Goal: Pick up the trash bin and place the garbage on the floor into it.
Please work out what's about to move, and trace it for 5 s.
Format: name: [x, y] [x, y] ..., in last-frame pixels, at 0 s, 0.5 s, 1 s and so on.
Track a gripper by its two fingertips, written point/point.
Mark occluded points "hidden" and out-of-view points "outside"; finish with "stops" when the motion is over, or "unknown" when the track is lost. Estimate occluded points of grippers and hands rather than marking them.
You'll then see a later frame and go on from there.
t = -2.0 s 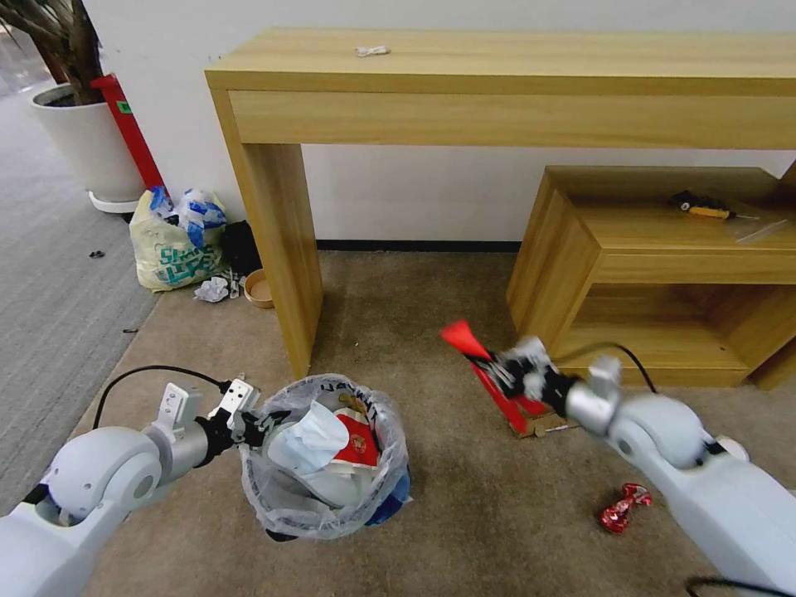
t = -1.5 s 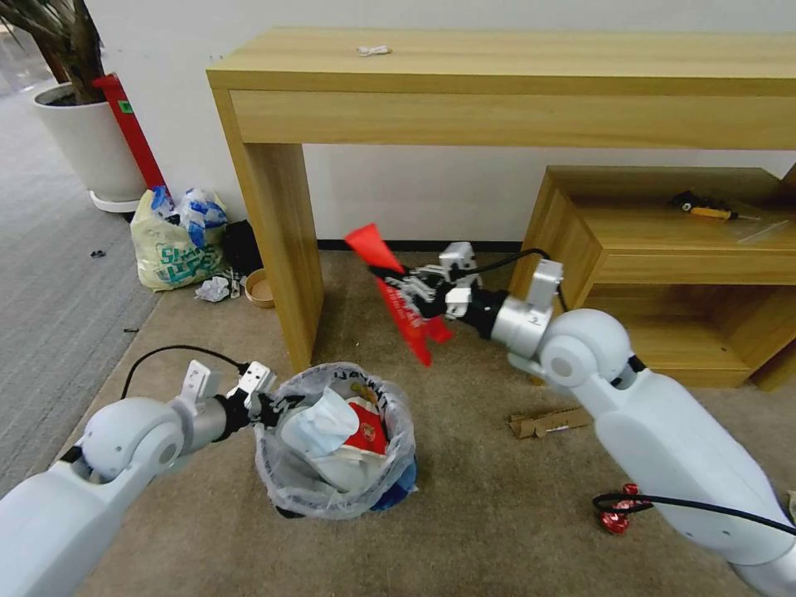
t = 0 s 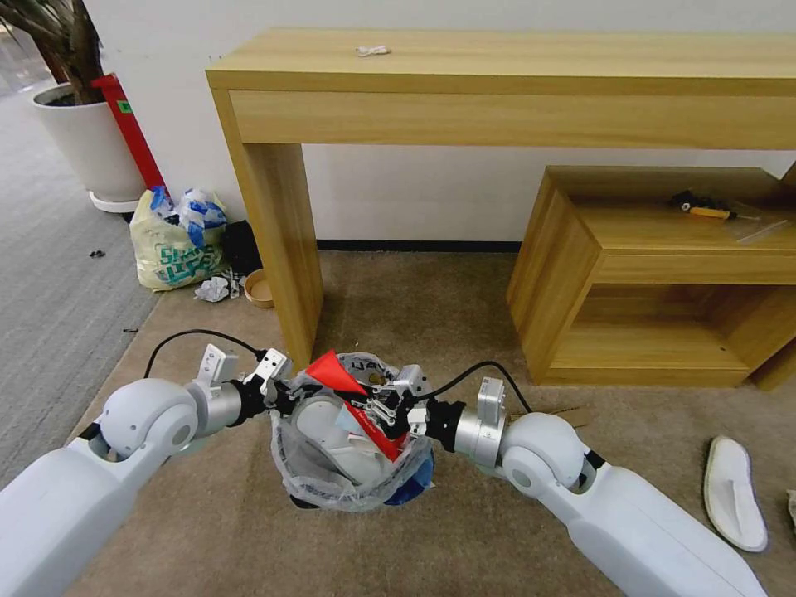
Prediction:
blue trash bin with plastic liner: [352, 433] [346, 436] [340, 440] [333, 444] [331, 448] [335, 456] [338, 463] [340, 469] stops
red wrapper: [358, 407] [351, 431] [343, 456] [336, 470] [334, 475] [338, 483] [341, 491] [343, 496] stops
crushed red can: hidden hidden hidden hidden [624, 509] [602, 508] [547, 508] [515, 508] stops
brown cardboard piece: [551, 423] [551, 423] [551, 423] hidden [551, 423] [532, 423] [484, 422] [457, 422] stops
white slipper: [734, 494] [734, 494] [734, 494] [734, 494] [734, 494] [712, 494] [658, 493] [627, 493] stops
crumpled white plastic bag: [794, 510] [794, 510] [794, 510] [794, 510] [794, 510] [775, 512] [730, 519] [704, 523] stops
robot's left gripper: [319, 389]/[319, 389] [311, 392]/[311, 392] [309, 395]/[309, 395] [299, 400]/[299, 400] [294, 406]/[294, 406] [298, 407]/[298, 407] [302, 413]/[302, 413] [306, 418]/[306, 418] stops
robot's right gripper: [340, 390]/[339, 391] [347, 398]/[340, 408] [366, 371]/[337, 409] [398, 331]/[358, 368] [495, 325]/[450, 345] [534, 361]/[488, 377] [549, 378]/[503, 391] [576, 457]/[529, 462] [597, 514]/[547, 499] [551, 519]/[508, 494] [535, 519]/[507, 502]

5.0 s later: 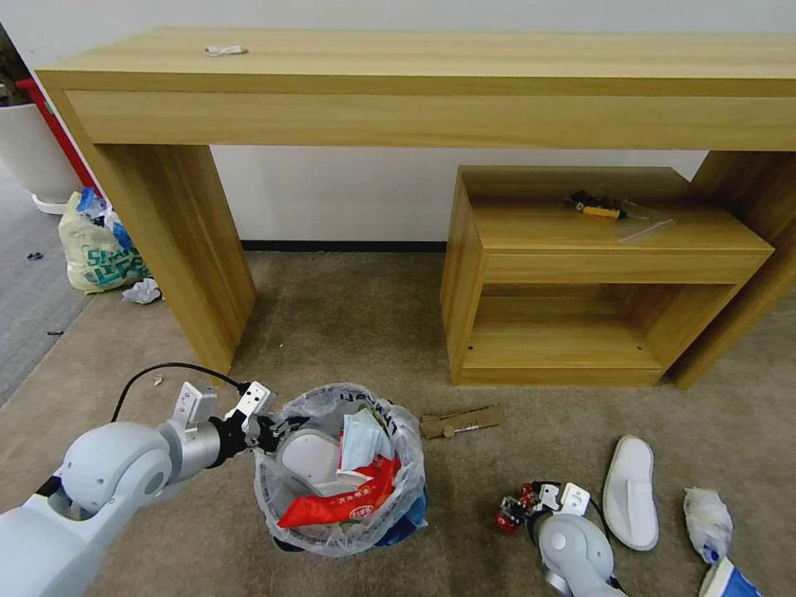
blue trash bin with plastic liner: [340, 470] [340, 468] [341, 464] [340, 453] [338, 443] [361, 418] [359, 421] [348, 435] [336, 448] stops
red wrapper: [343, 497] [342, 495] [343, 493] [345, 480] [343, 469] [361, 443] [359, 446] [349, 462] [339, 476] stops
crushed red can: [519, 509] [516, 511] [534, 465] [505, 315] [394, 320] [350, 379] [369, 400] [363, 426] [352, 437] stops
robot's left gripper: [306, 420]/[306, 420] [306, 417]/[306, 417] [307, 414]/[307, 414] [305, 407]/[305, 407] [305, 398]/[306, 398] [330, 379]/[330, 379] [327, 378]/[327, 378] [317, 393]/[318, 393] [309, 404]/[309, 404] stops
robot's right gripper: [535, 519]/[507, 502] [522, 512]/[514, 507] [538, 461]/[530, 457] [506, 314]/[497, 315] [387, 327]/[380, 335] [350, 380]/[345, 390] [372, 378]/[359, 399] [411, 330]/[377, 364] [463, 361]/[448, 402] [497, 405]/[490, 444] [480, 400]/[473, 437]

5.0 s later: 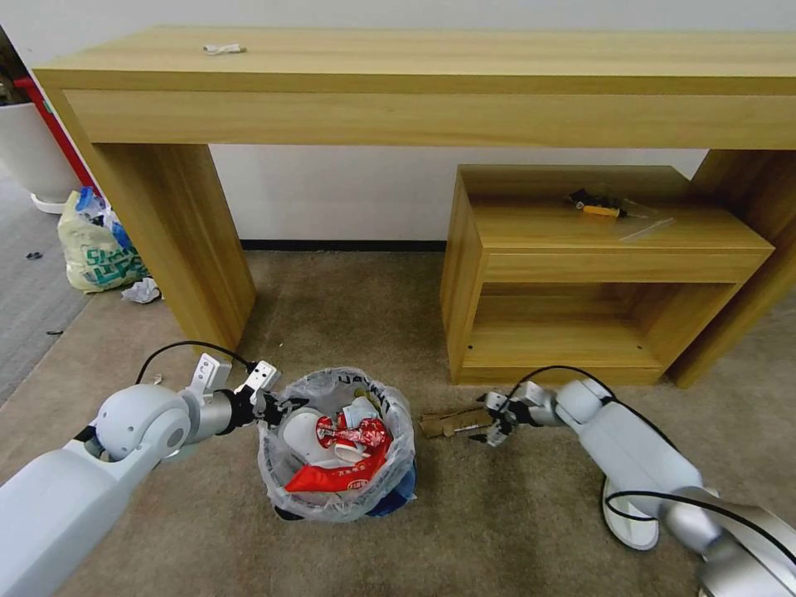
blue trash bin with plastic liner: [337, 445] [340, 444] [343, 443] [345, 442] [345, 443] [350, 443] [355, 442] [363, 437] [364, 430] [362, 429] [356, 429]
red wrapper: [341, 473] [345, 471] [347, 469] [348, 468] [348, 469] [352, 470] [357, 470] [365, 465] [365, 457] [362, 456] [357, 457]
crushed red can: [352, 433] [356, 432] [359, 431] [361, 430] [359, 430] [364, 432] [370, 430] [378, 426] [379, 421] [377, 420] [371, 421]
brown cardboard piece: [460, 422] [460, 422] [460, 422] [461, 417] [468, 402] [474, 363] [437, 300] [359, 315] [346, 368] [346, 392] [344, 403]
robot's left gripper: [305, 403]/[306, 403] [310, 404]/[310, 404] [312, 401]/[313, 401] [313, 400]/[313, 400] [313, 400]/[314, 400] [318, 400]/[318, 400] [321, 401]/[321, 401] [332, 395]/[332, 395] [331, 387]/[331, 387] [329, 384]/[329, 384] [323, 384]/[323, 384]
robot's right gripper: [480, 400]/[473, 437] [470, 385]/[463, 420] [466, 400]/[460, 425] [466, 416]/[465, 422] [470, 409]/[470, 409] [477, 375]/[477, 375] [445, 304]/[445, 304] [351, 323]/[350, 324] [348, 380]/[348, 380] [346, 407]/[346, 408] [354, 395]/[345, 410]

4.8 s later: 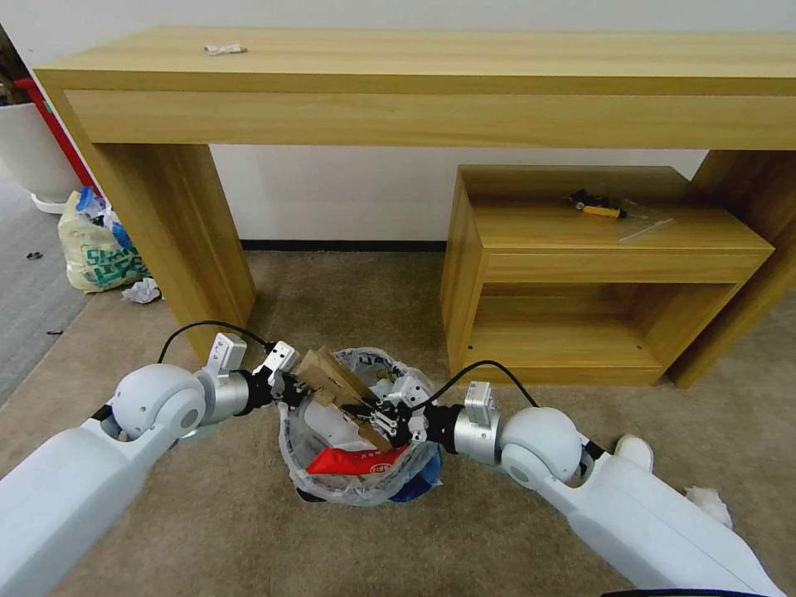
blue trash bin with plastic liner: [359, 428] [351, 430] [350, 435] [350, 439] [352, 442] [357, 444] stops
red wrapper: [359, 456] [353, 459] [353, 464] [352, 469] [354, 472] [358, 475] [361, 481] [364, 485] [363, 485] [359, 481] [359, 479]
crushed red can: [374, 420] [367, 423] [368, 425] [369, 428] [372, 429] [377, 431] stops
brown cardboard piece: [346, 398] [342, 412] [343, 416] [343, 419] [346, 422] [351, 423] [353, 427] [356, 432] [354, 433] [352, 429] [352, 427]
white slipper: [631, 493] [631, 493] [631, 493] [631, 493] [630, 493] [606, 492] [569, 491] [557, 491] [552, 491] [552, 491] [552, 483]
crumpled white plastic bag: [708, 524] [708, 524] [708, 524] [708, 524] [707, 524] [682, 523] [643, 522] [631, 522] stops
robot's left gripper: [327, 385]/[327, 385] [319, 387]/[319, 388] [311, 395]/[312, 395] [315, 399]/[315, 399] [318, 397]/[318, 397] [322, 397]/[322, 397] stops
robot's right gripper: [348, 403]/[345, 407] [366, 365]/[344, 396] [457, 321]/[413, 349] [535, 352]/[484, 373] [574, 402]/[516, 414] [594, 401]/[532, 412] [618, 417]/[556, 424] [628, 488]/[575, 479] [580, 493]/[538, 482] [557, 490]/[540, 485] [557, 482]/[557, 482]

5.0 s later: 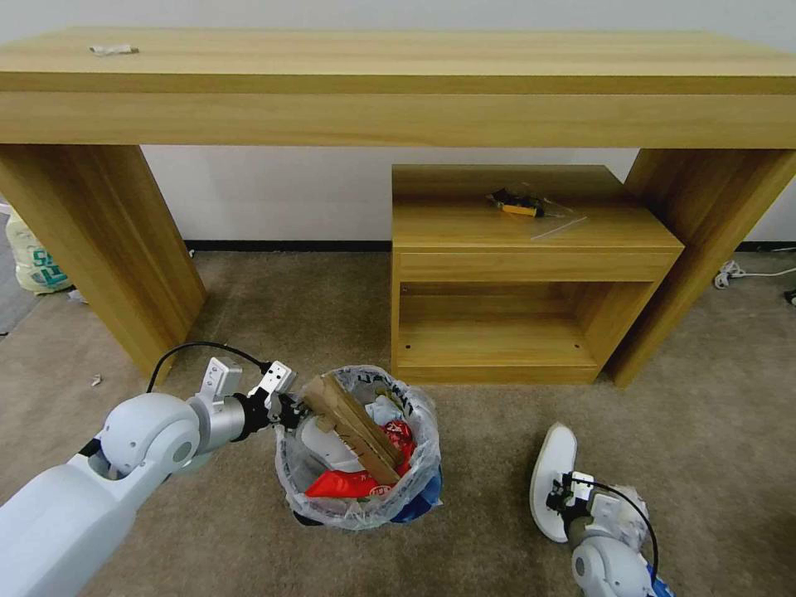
blue trash bin with plastic liner: [358, 448] [355, 448] [352, 446] [353, 433] [357, 417] [358, 410] [353, 415] [349, 421] [352, 426] [356, 431] [357, 434]
red wrapper: [359, 479] [356, 478] [353, 475] [354, 462] [356, 445] [355, 438] [351, 443] [347, 449] [349, 455] [352, 461] [353, 462]
brown cardboard piece: [352, 427] [349, 427] [347, 425] [348, 415] [349, 406] [348, 403] [344, 409] [340, 414] [343, 420] [347, 426] [348, 428]
white slipper: [552, 483] [520, 416] [476, 353] [392, 317] [362, 344] [344, 363] [342, 371] [341, 379] [345, 385] [350, 390] [351, 393]
robot's left gripper: [324, 402]/[324, 402] [324, 400]/[324, 400] [319, 401]/[319, 401] [325, 388]/[325, 388] [337, 368]/[337, 368] [330, 368]/[330, 368] [325, 371]/[325, 371] [319, 375]/[319, 375] [320, 385]/[320, 385] [327, 386]/[327, 386] [328, 388]/[329, 388]
robot's right gripper: [557, 482]/[557, 482] [562, 421]/[562, 421] [479, 360]/[479, 360] [387, 330]/[387, 330] [348, 356]/[348, 357] [358, 378]/[358, 379] [373, 359]/[360, 376] [415, 319]/[376, 355] [568, 363]/[520, 373] [640, 469]/[590, 461] [663, 523]/[613, 505]

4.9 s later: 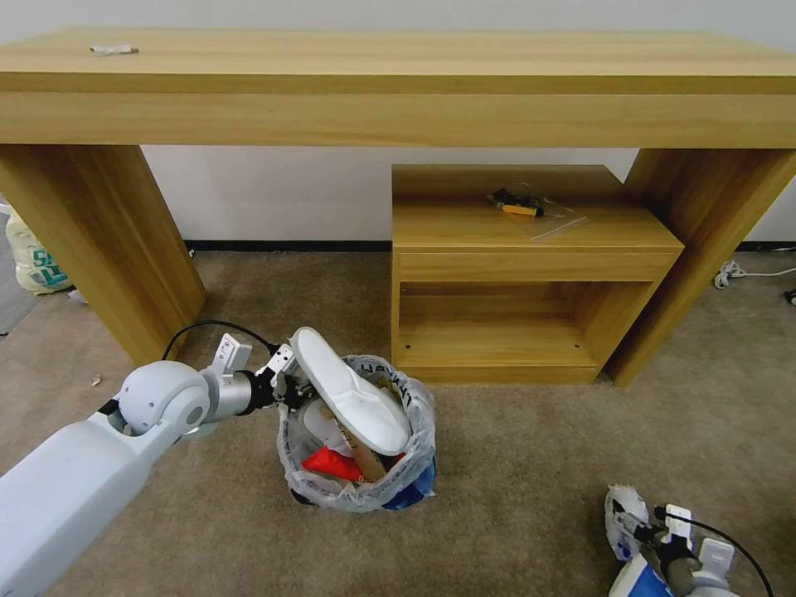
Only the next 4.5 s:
blue trash bin with plastic liner: [357, 434] [357, 432] [358, 430] [360, 427] [363, 424] [366, 420] stops
red wrapper: [353, 463] [354, 461] [354, 459] [356, 456] [358, 452] [361, 449] stops
brown cardboard piece: [348, 428] [349, 426] [349, 425] [351, 422] [353, 419] [356, 417] stops
crumpled white plastic bag: [626, 522] [627, 494] [628, 466] [578, 440] [494, 413] [410, 387] [378, 384] [379, 381] [383, 381] [388, 388]
robot's left gripper: [328, 389]/[328, 389] [327, 387]/[327, 387] [327, 385]/[327, 385] [329, 384]/[329, 384] [338, 384]/[338, 384] [341, 378]/[341, 378] stops
robot's right gripper: [667, 520]/[616, 503] [628, 522]/[599, 509] [621, 491]/[617, 490] [556, 350]/[556, 350] [427, 344]/[427, 344] [367, 378]/[366, 378] [369, 404]/[369, 405] [374, 387]/[361, 397] [393, 378]/[359, 405] [391, 373]/[351, 407]

